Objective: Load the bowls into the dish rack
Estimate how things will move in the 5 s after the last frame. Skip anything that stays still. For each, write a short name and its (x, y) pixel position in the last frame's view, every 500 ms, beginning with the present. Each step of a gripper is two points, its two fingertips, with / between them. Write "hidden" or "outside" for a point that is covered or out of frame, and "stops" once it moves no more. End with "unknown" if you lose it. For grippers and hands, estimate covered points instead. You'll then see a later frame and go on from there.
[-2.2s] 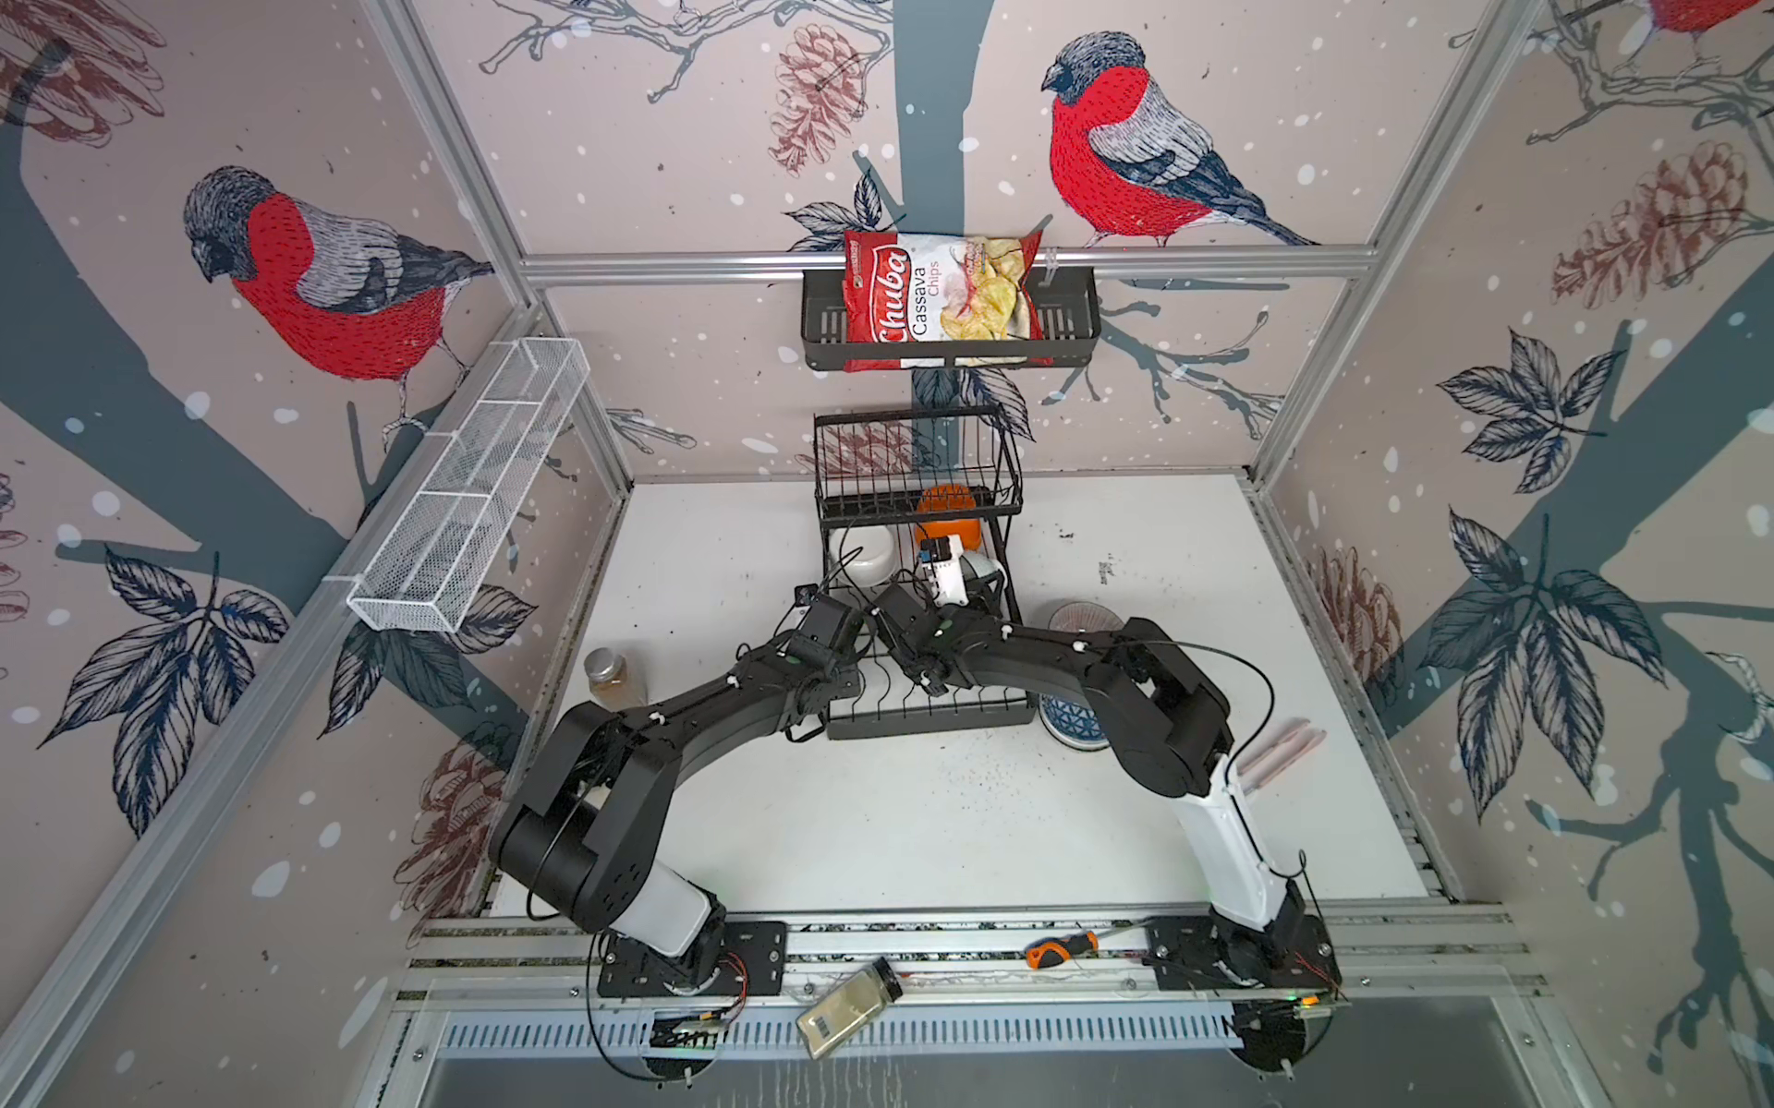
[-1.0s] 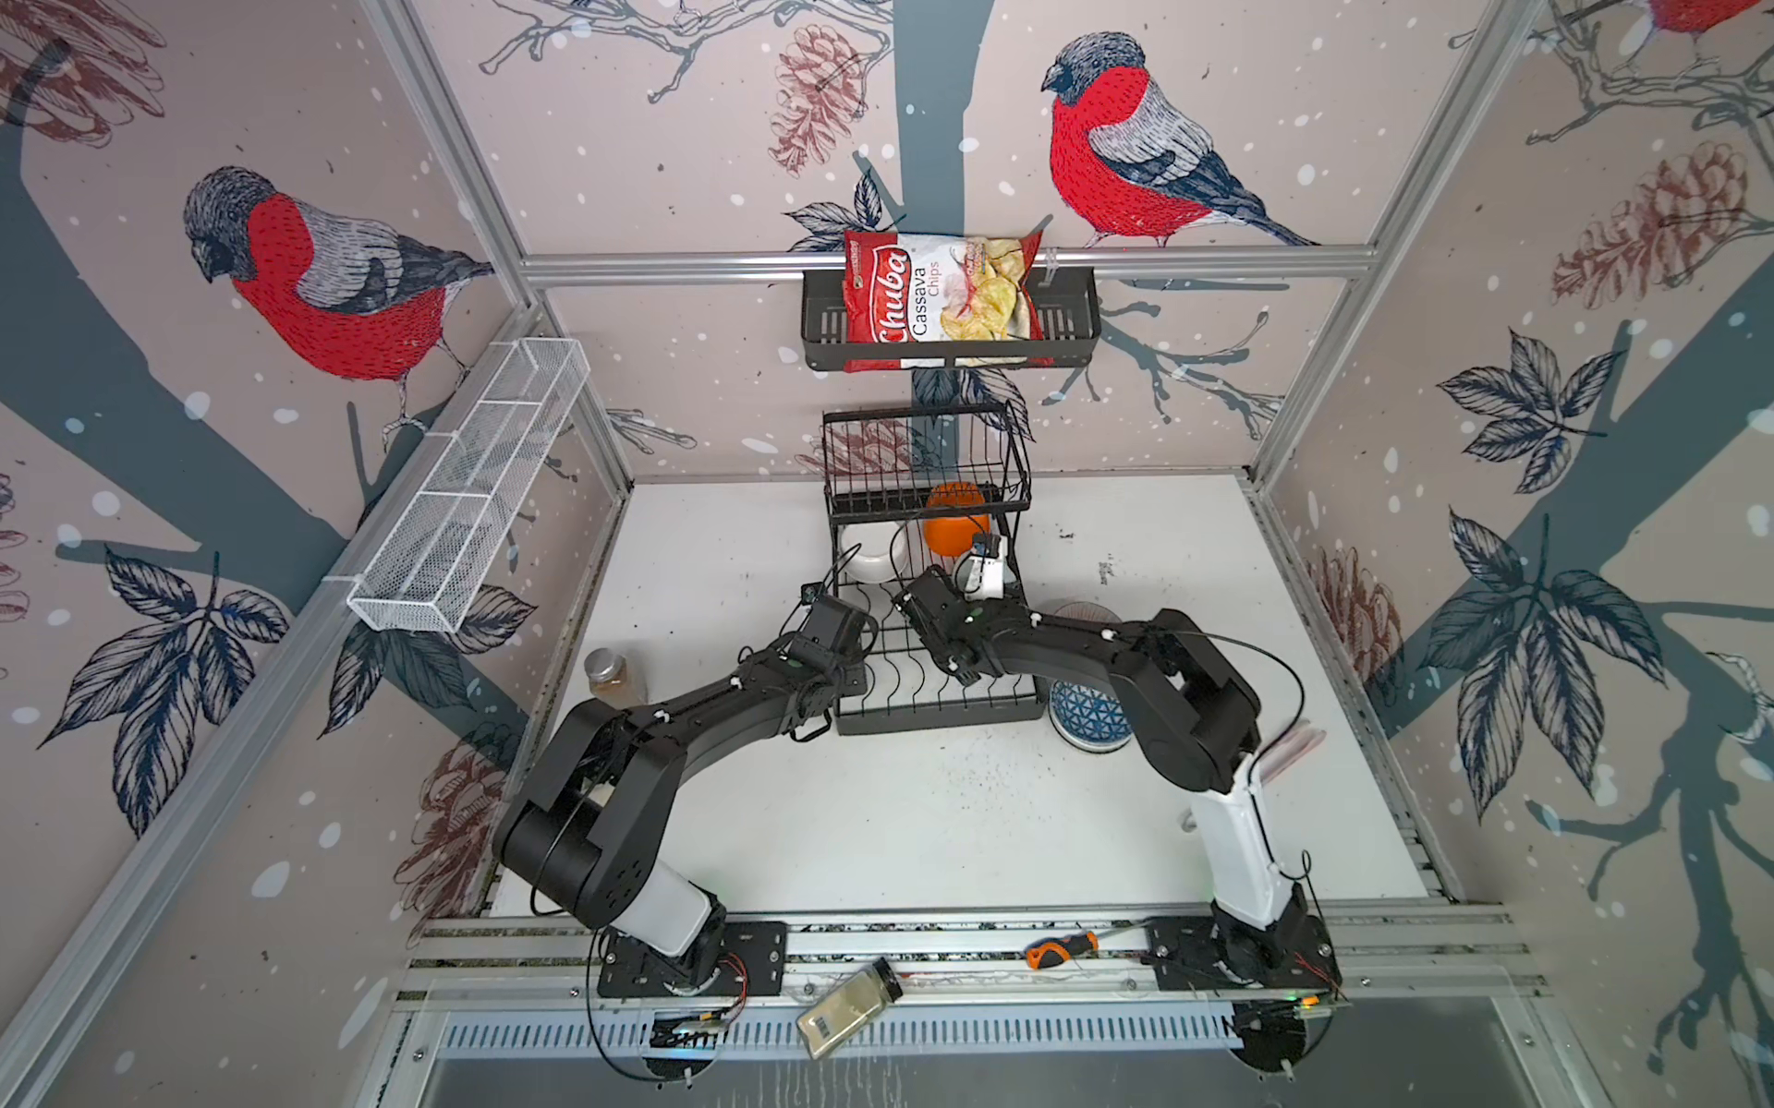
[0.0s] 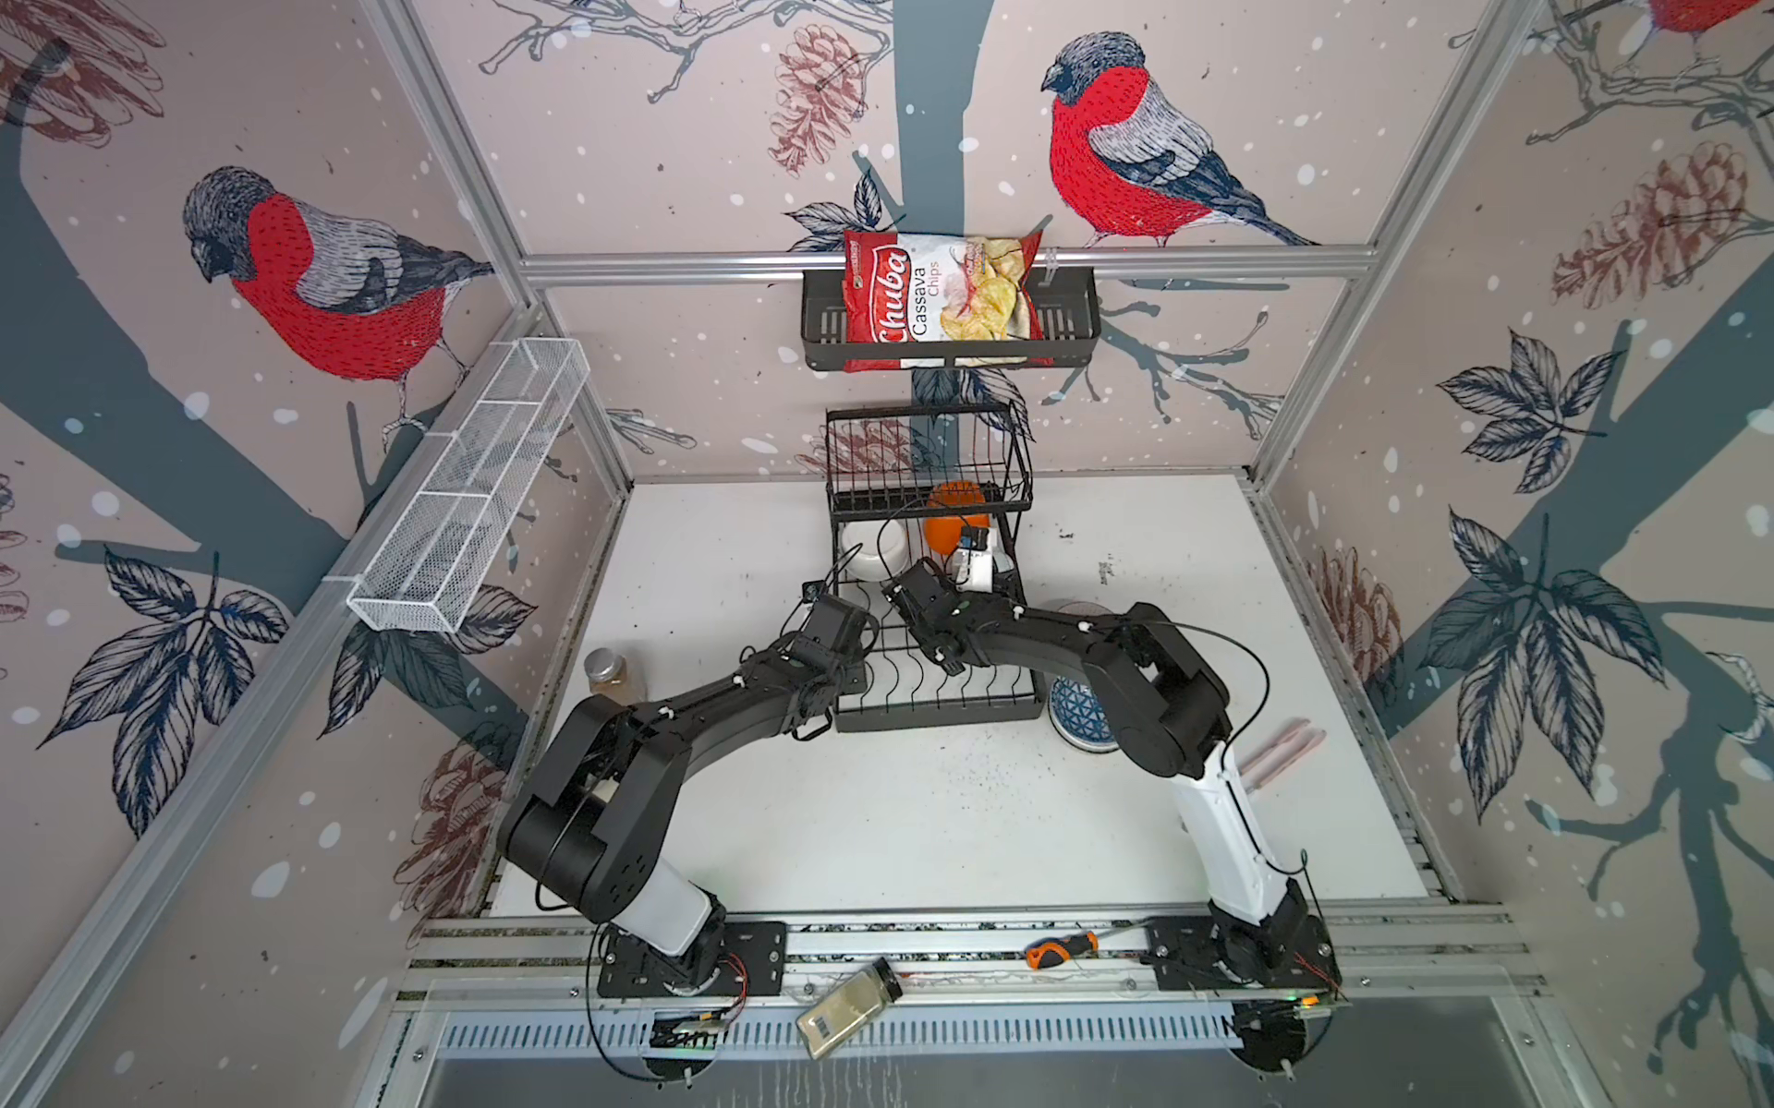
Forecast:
pale green bowl: (898, 590) (926, 590) (945, 587) (948, 585) (934, 598) (926, 612) (926, 612) (913, 617) (909, 609) (918, 609) (929, 609)
robot's left gripper: (836, 667)/(836, 666) (836, 665)/(837, 665) (818, 676)/(849, 670) (799, 642)/(846, 633) (858, 616)/(903, 611) (891, 613)/(900, 612) (894, 613)/(898, 612) (867, 611)/(871, 610) (887, 599)/(890, 599) (907, 590)/(909, 592) (917, 589)/(919, 591)
robot's right gripper: (1010, 574)/(1016, 575) (1017, 575)/(1023, 575) (1016, 588)/(1022, 588) (993, 579)/(999, 579) (965, 590)/(972, 589) (953, 602)/(959, 601) (952, 604)/(965, 601) (946, 600)/(985, 587) (942, 616)/(987, 590) (946, 618)/(983, 584) (941, 628)/(966, 590)

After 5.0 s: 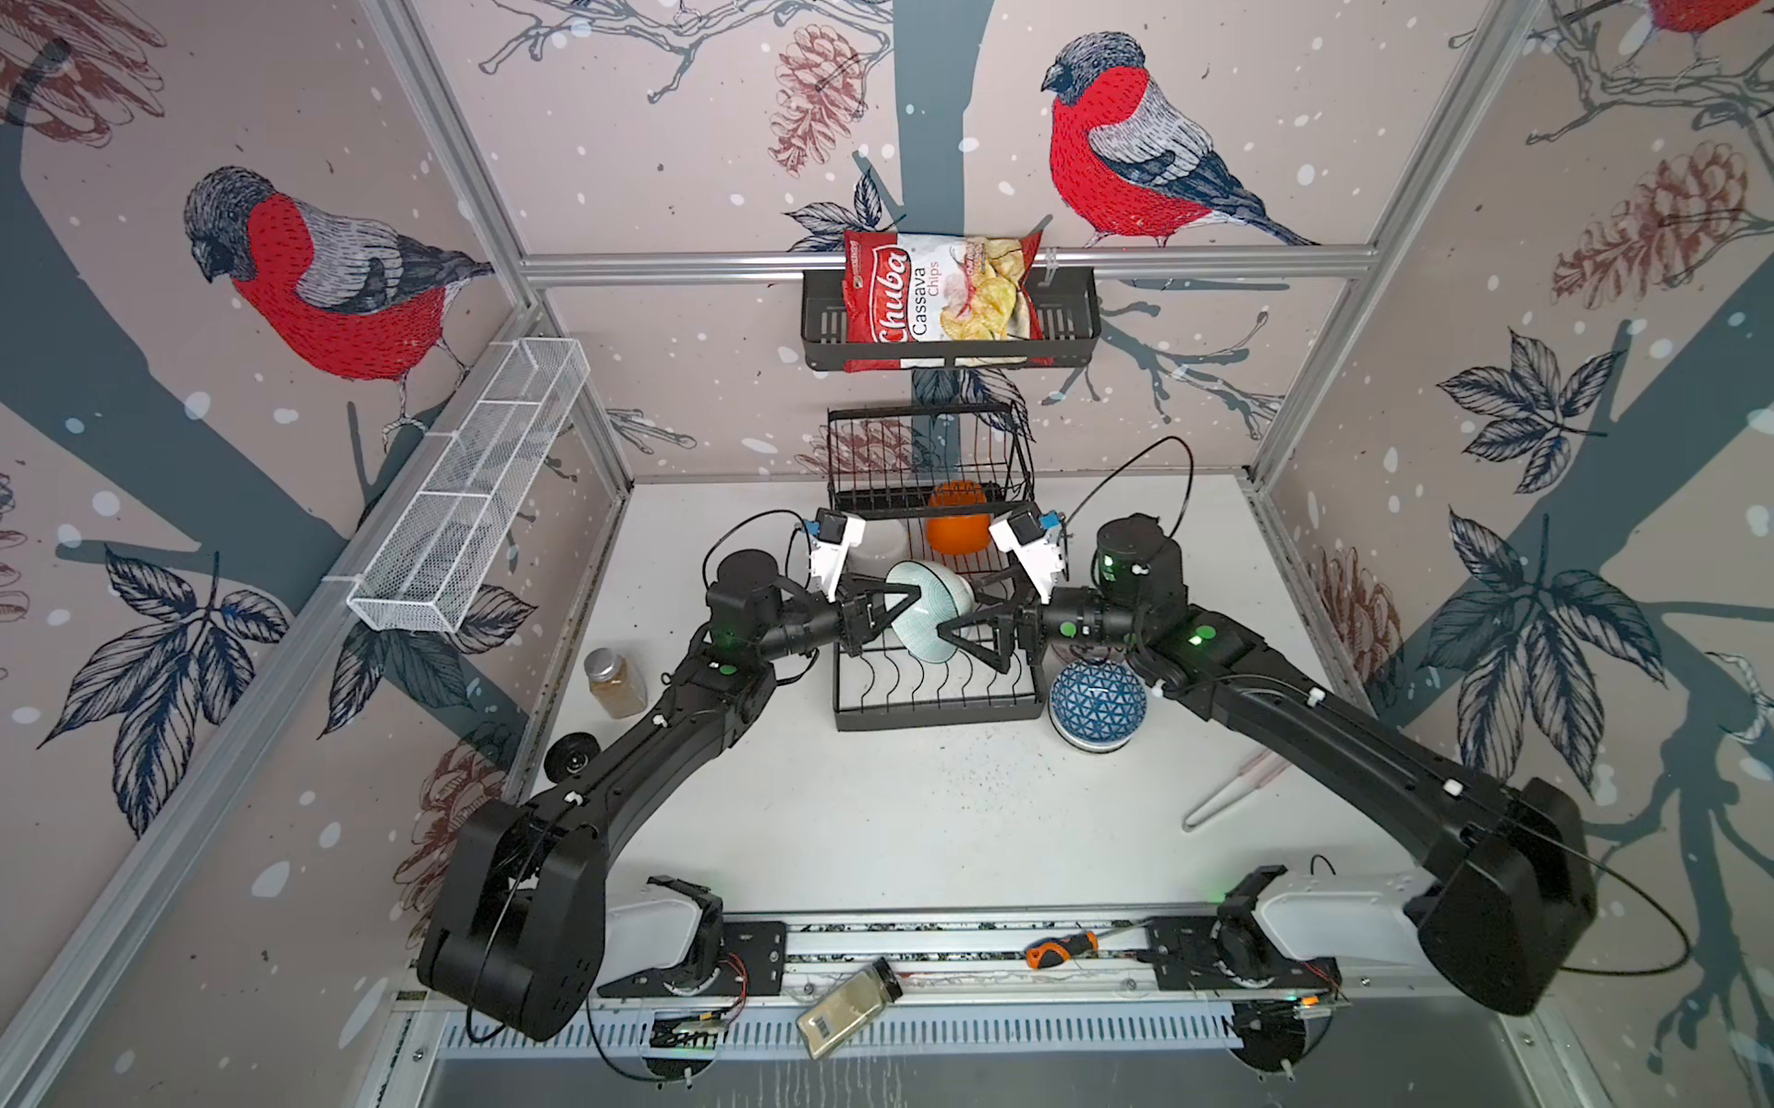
pale green bowl: (929, 609) (929, 609) (929, 607) (931, 604) (953, 594) (973, 587) stops
robot's left gripper: (917, 589)/(919, 591) (918, 588)/(920, 590) (918, 587)/(919, 589) (909, 580)/(926, 593) (876, 586)/(909, 597) (839, 602)/(879, 605) (812, 628)/(855, 625) stops
robot's right gripper: (941, 628)/(966, 590) (941, 628)/(958, 595) (940, 623)/(956, 596) (940, 614)/(962, 591) (953, 601)/(982, 584) (958, 604)/(996, 591) (959, 601)/(999, 588) stops

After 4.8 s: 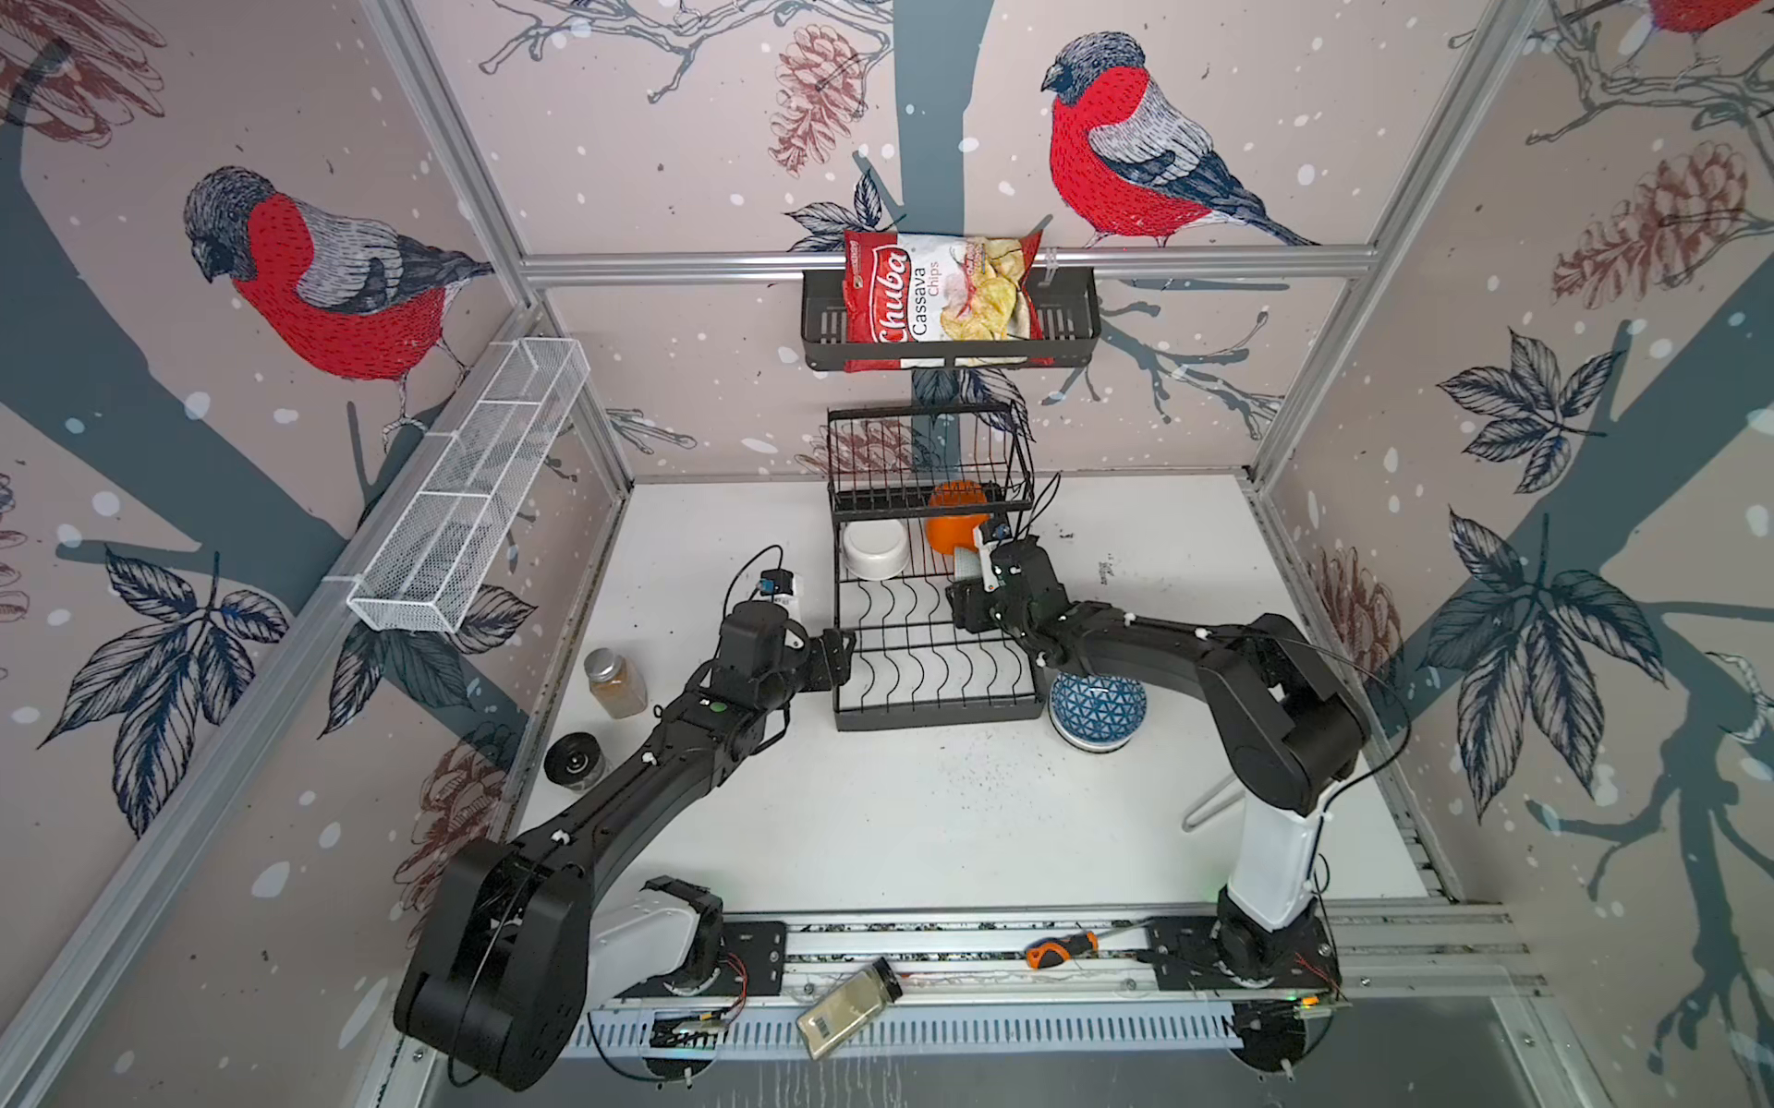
blue patterned bowl: (1095, 704) (1095, 704) (1095, 704) (1095, 704) (1095, 704) (1095, 704) (1095, 704) (1094, 700) (1092, 684) (1090, 668) (1064, 644)
robot's left gripper: (810, 640)/(853, 637) (809, 640)/(853, 637) (809, 640)/(853, 636) (810, 637)/(853, 633) (815, 630)/(860, 627) (854, 625)/(898, 627) (902, 628)/(946, 634) (913, 624)/(956, 630) stops
robot's right gripper: (949, 592)/(989, 584) (948, 593)/(991, 586) (945, 594)/(998, 585) (954, 589)/(1013, 580) (991, 601)/(1056, 595) (1070, 614)/(1131, 622) (1119, 665)/(1158, 676) (1127, 688)/(1142, 693) (1135, 690)/(1139, 692) (1135, 676)/(1139, 677) (1113, 643)/(1118, 644)

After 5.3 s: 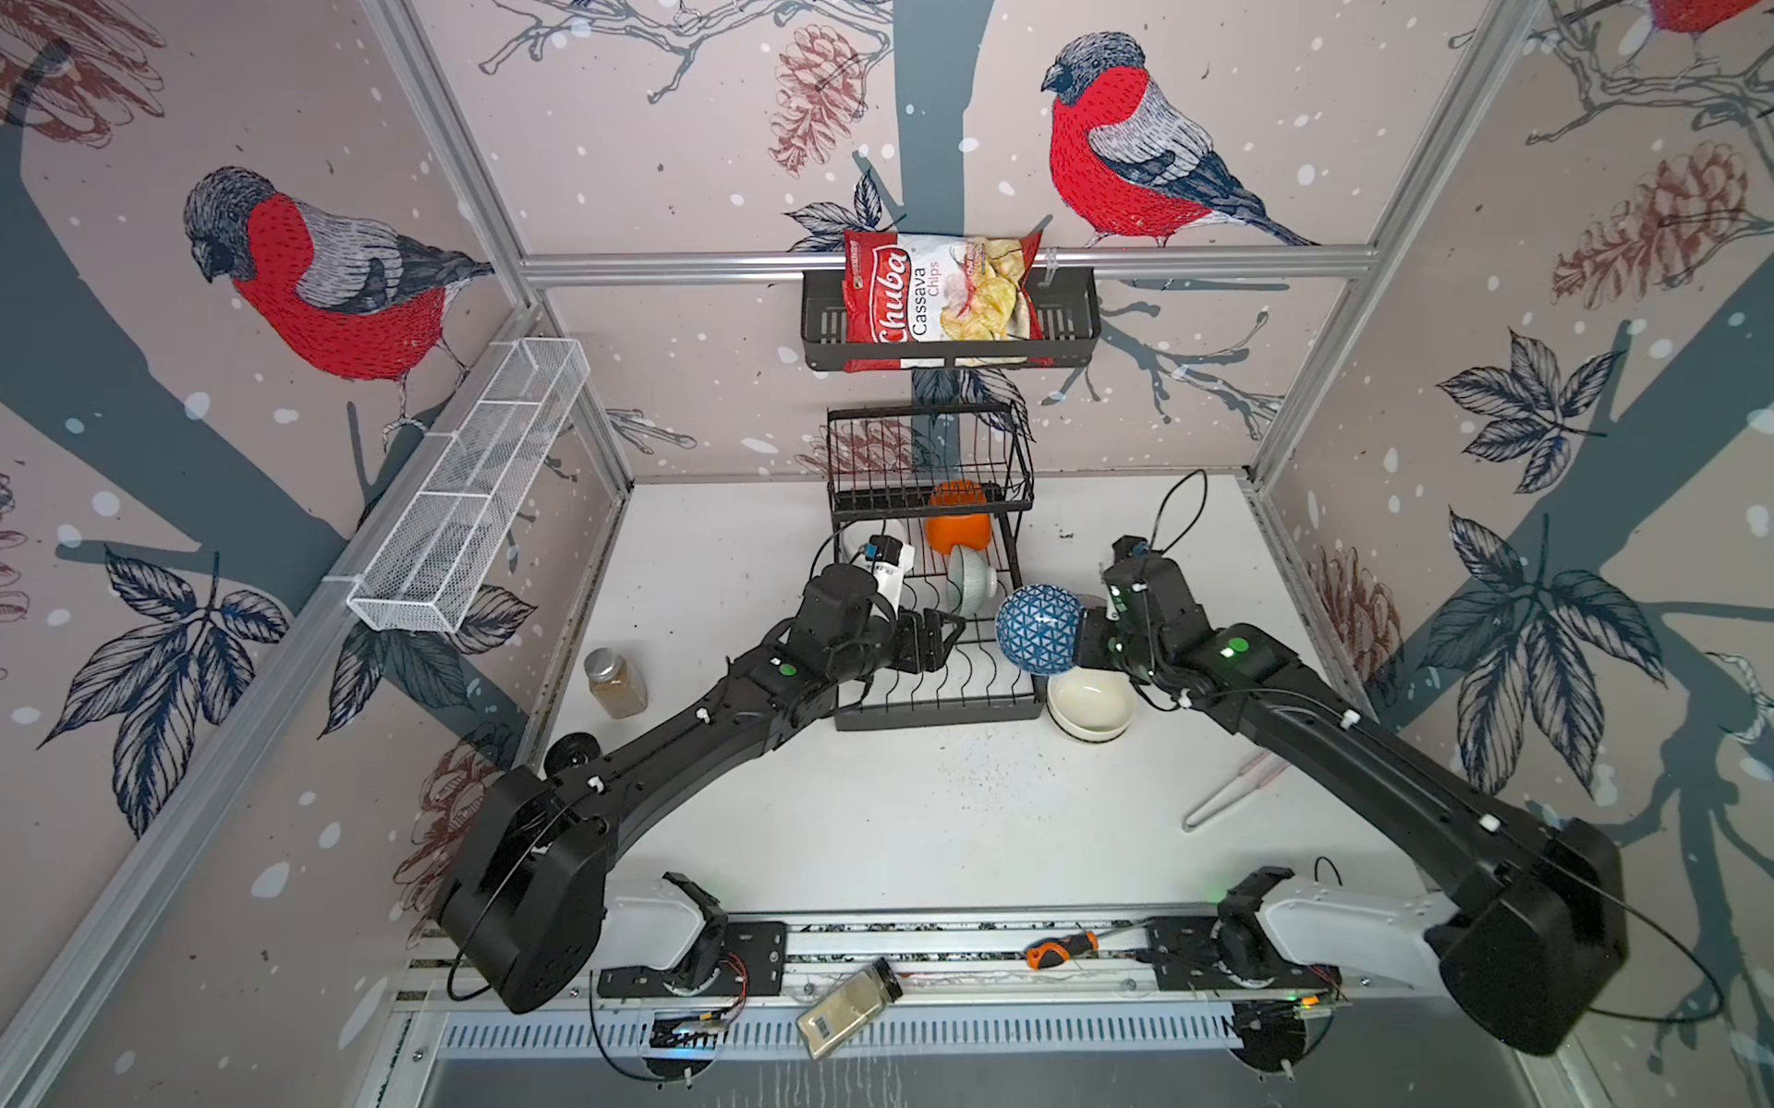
blue patterned bowl: (1042, 629) (984, 615) (952, 615) (934, 620) (928, 621) (925, 624) (907, 628) (910, 629) (912, 624) stops
robot's left gripper: (921, 617)/(963, 623) (911, 618)/(954, 619) (902, 620)/(934, 618) (889, 626)/(909, 625) (891, 622)/(896, 622) (889, 625)/(894, 625) (870, 637)/(874, 636) (895, 634)/(899, 634) (899, 615)/(901, 615) stops
robot's right gripper: (1082, 627)/(1086, 627) (1025, 608)/(1030, 608) (986, 603)/(991, 602) (968, 607)/(973, 606) (960, 611)/(964, 610) (958, 612)/(963, 611) (951, 594)/(975, 589) (968, 586)/(997, 578) (959, 597)/(993, 579) (950, 628)/(981, 596) (934, 636)/(960, 600)

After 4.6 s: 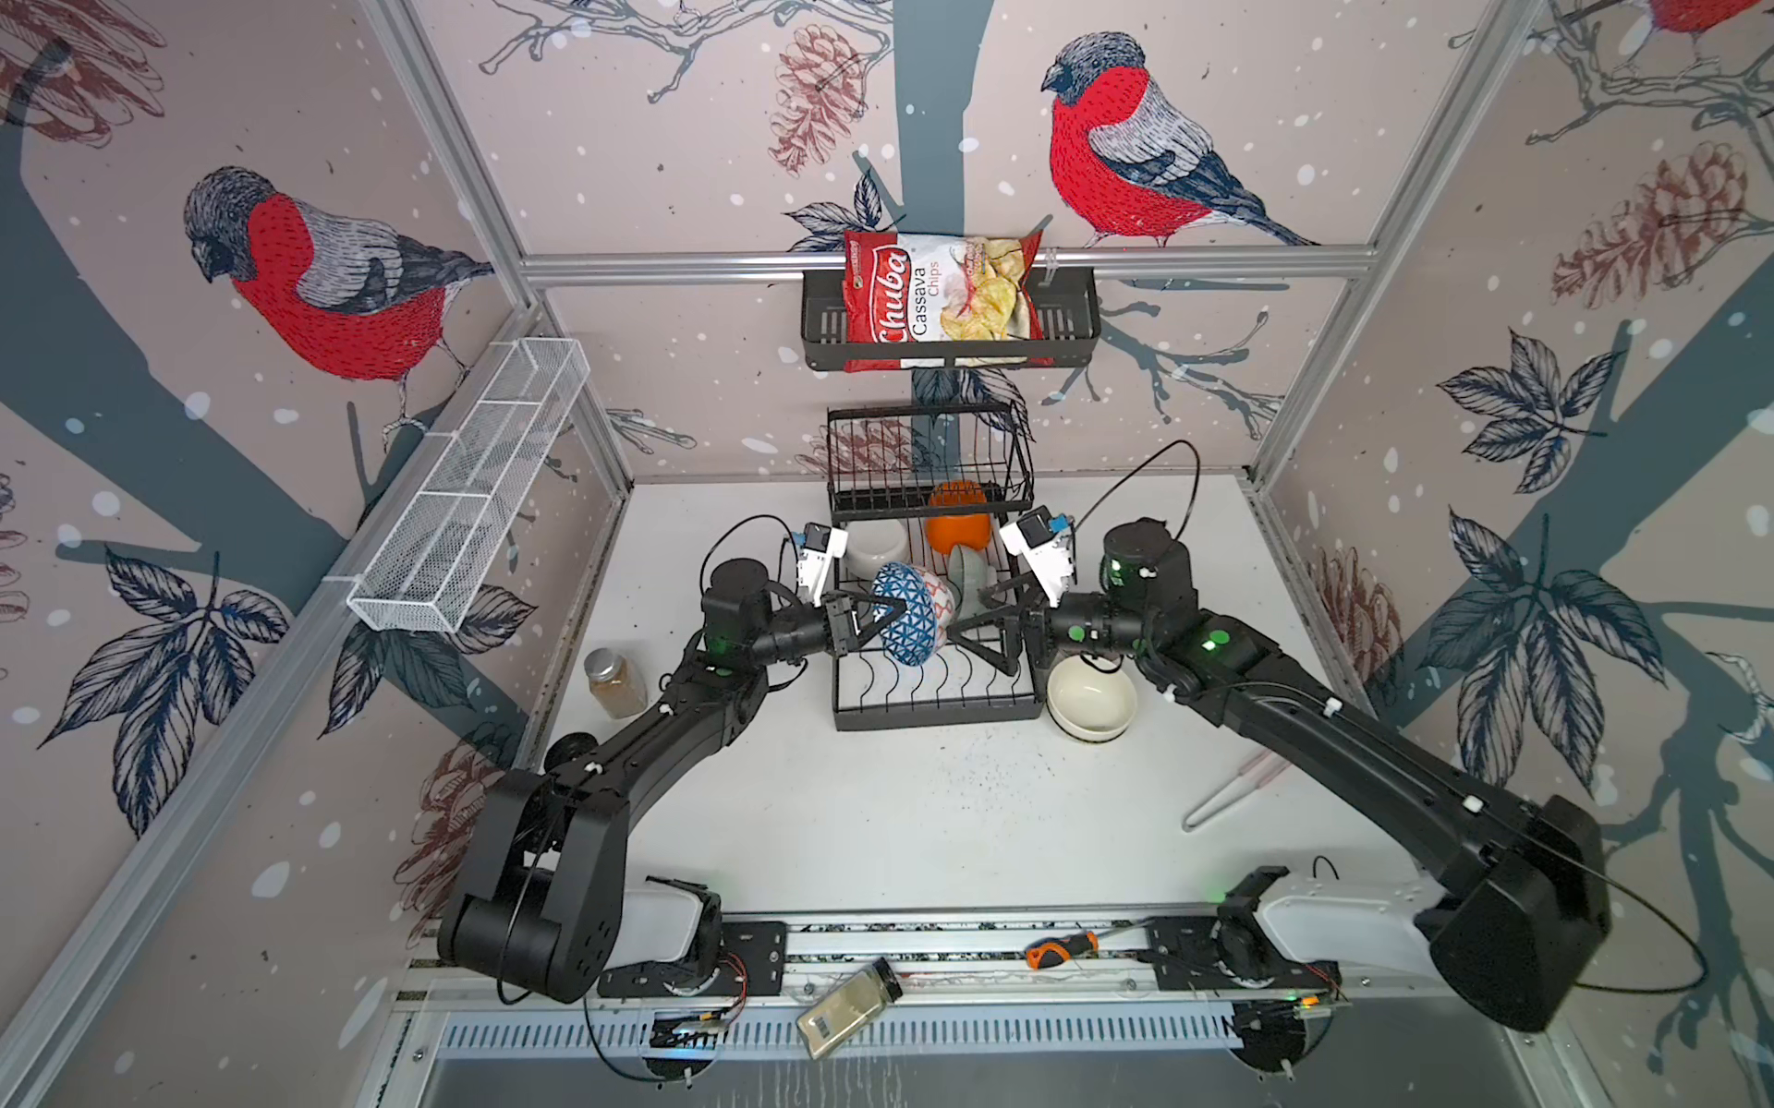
blue patterned bowl: (912, 612) (912, 612) (909, 615) (906, 612) (908, 614) (915, 612) (929, 603) (942, 594) (943, 586) (934, 580) (927, 577)
robot's left gripper: (902, 604)/(904, 605) (903, 605)/(904, 606) (904, 607)/(905, 608) (902, 604)/(904, 605) (901, 605)/(909, 607) (892, 611)/(911, 614) (864, 612)/(895, 611) (828, 640)/(865, 632) (825, 649)/(852, 645) (832, 659)/(845, 657) (833, 663)/(840, 661)
robot's right gripper: (949, 631)/(978, 598) (929, 637)/(953, 601) (918, 636)/(938, 606) (919, 630)/(938, 605) (917, 633)/(937, 610) (926, 617)/(951, 601) (933, 610)/(963, 598) (933, 611)/(969, 600) (926, 608)/(965, 597) (915, 608)/(957, 595) (908, 606)/(950, 593)

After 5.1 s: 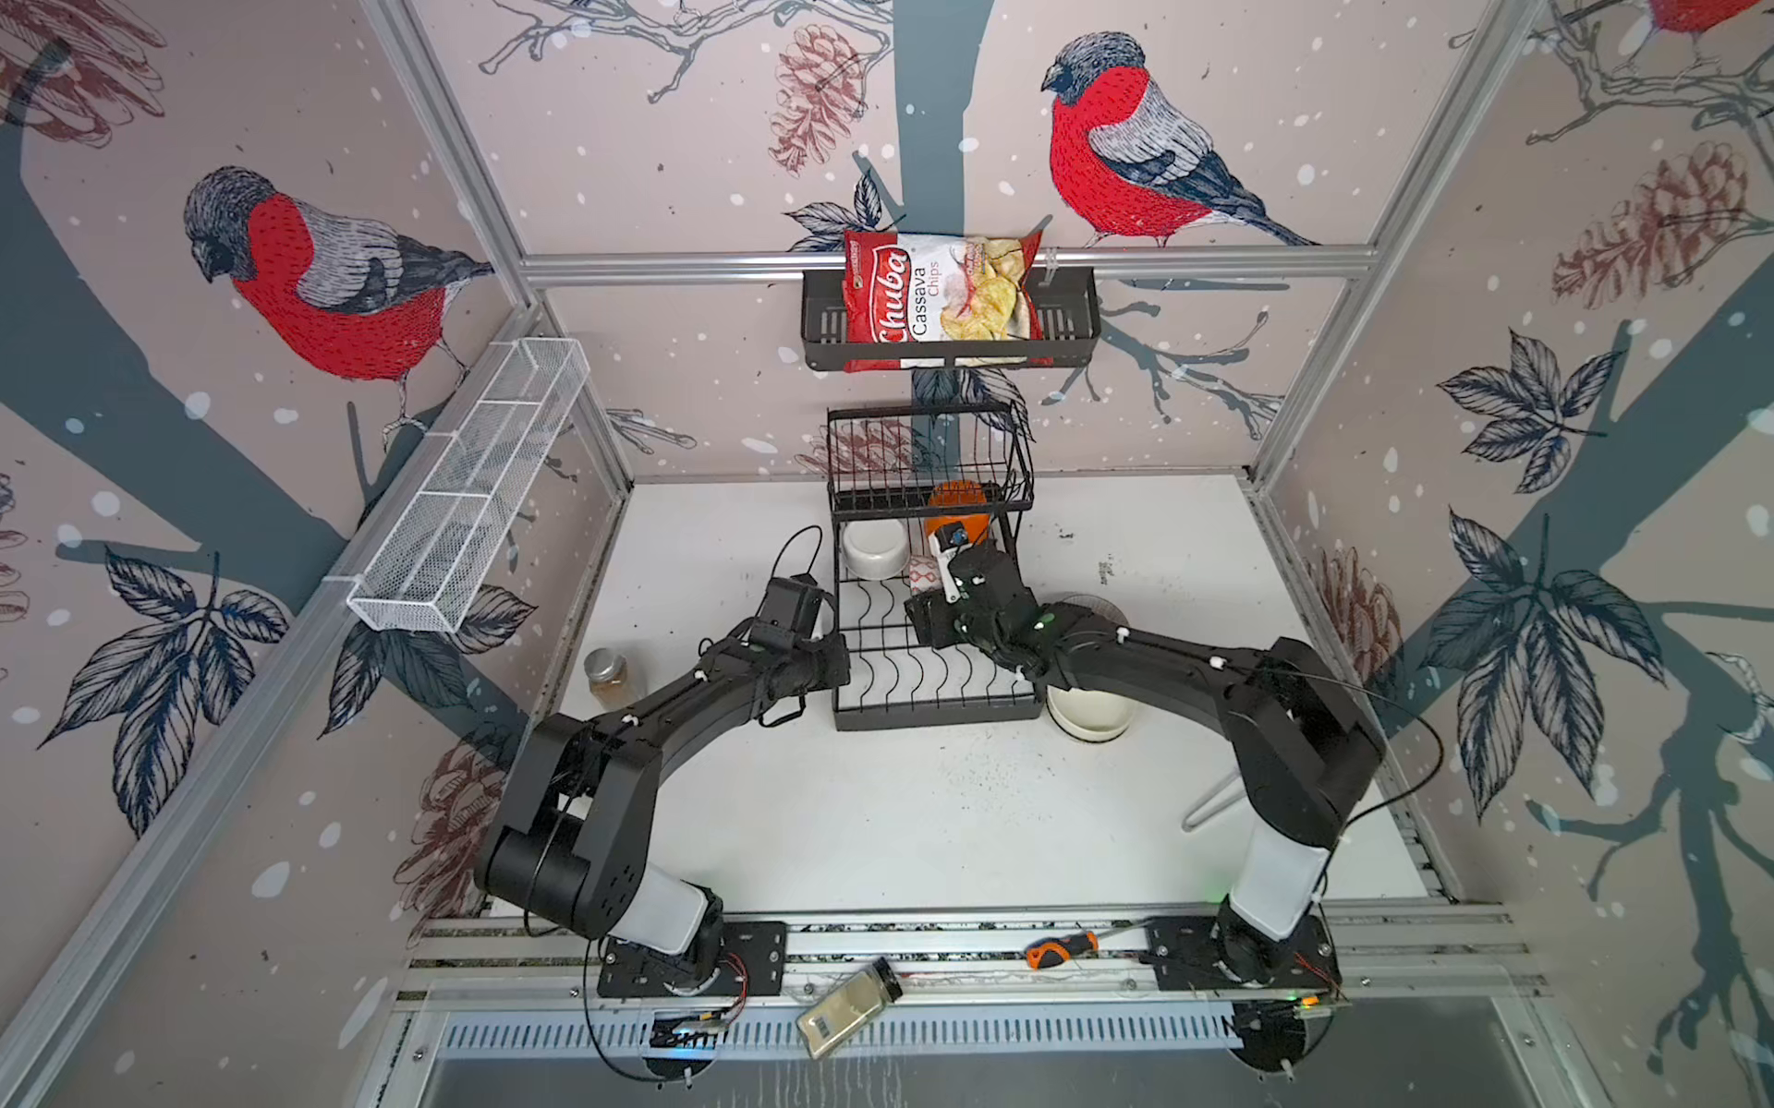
robot's left gripper: (834, 663)/(840, 662) (835, 663)/(841, 662) (835, 663)/(841, 662) (835, 663)/(841, 662) (835, 663)/(841, 662) (835, 663)/(841, 662) (836, 663)/(842, 662) (835, 663)/(842, 662) (834, 661)/(841, 660) (821, 651)/(852, 648) (805, 636)/(855, 630)
robot's right gripper: (907, 605)/(949, 592) (903, 599)/(945, 587) (900, 599)/(942, 587) (897, 598)/(939, 589) (897, 597)/(939, 591) (895, 602)/(943, 595) (893, 597)/(945, 590) (893, 586)/(947, 579) (897, 579)/(953, 573) (919, 586)/(977, 580) (963, 589)/(1024, 587)

